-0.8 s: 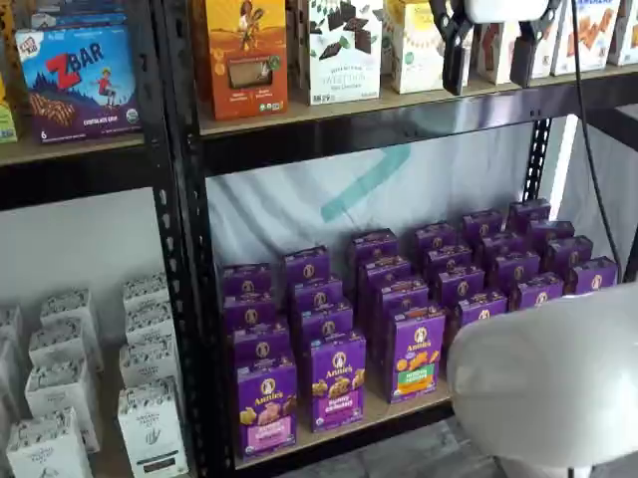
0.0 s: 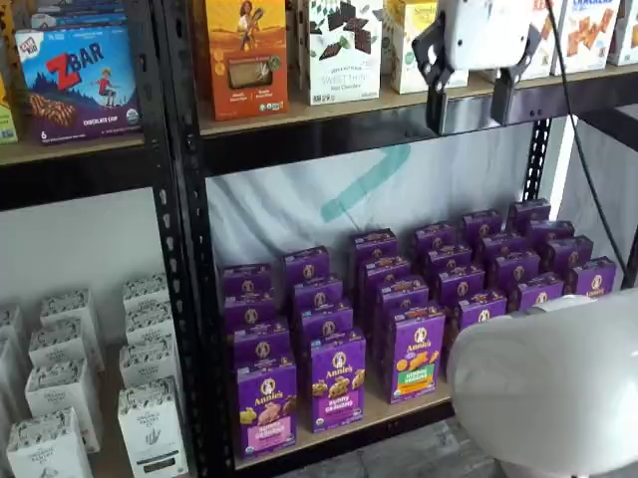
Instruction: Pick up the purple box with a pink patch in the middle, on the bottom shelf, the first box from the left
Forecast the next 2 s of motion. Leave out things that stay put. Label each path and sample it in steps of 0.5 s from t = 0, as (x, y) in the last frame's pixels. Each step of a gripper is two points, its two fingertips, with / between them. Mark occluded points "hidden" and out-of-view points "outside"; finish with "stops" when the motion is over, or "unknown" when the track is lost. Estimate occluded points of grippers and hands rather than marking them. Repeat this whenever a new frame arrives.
white gripper with black fingers: (437, 131)/(499, 122) (413, 207)/(472, 199) (392, 305)/(445, 296) (376, 346)/(427, 334) (367, 370)/(416, 356)

